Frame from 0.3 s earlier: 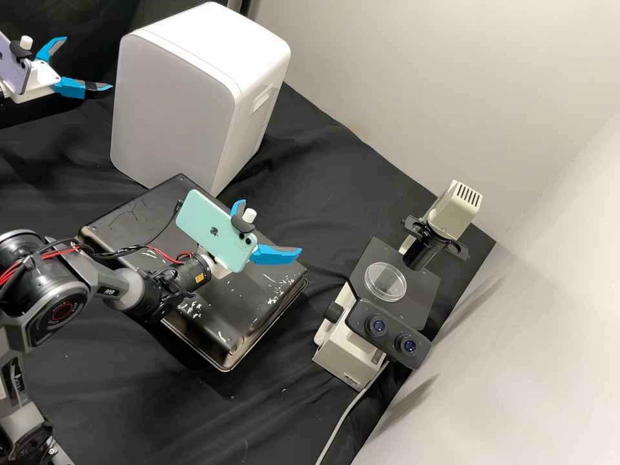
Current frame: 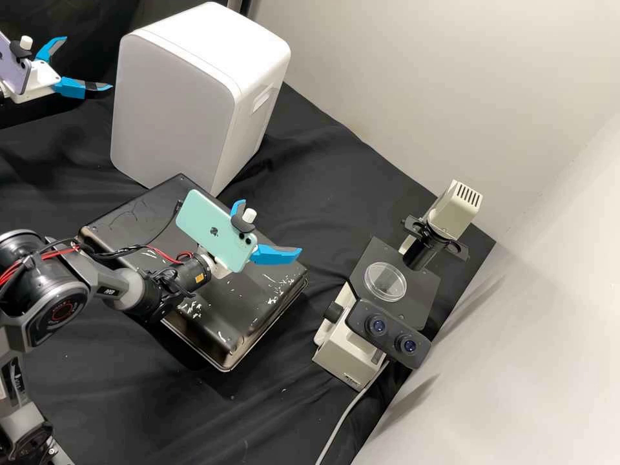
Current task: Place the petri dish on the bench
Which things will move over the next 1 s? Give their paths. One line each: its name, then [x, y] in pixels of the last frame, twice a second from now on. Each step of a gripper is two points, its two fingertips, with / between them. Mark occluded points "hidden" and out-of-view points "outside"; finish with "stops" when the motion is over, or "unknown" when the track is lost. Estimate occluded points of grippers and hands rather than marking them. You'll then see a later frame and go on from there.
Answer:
left gripper: [66, 38]/[112, 86] [74, 44]/[116, 96] [81, 88]/[108, 149]

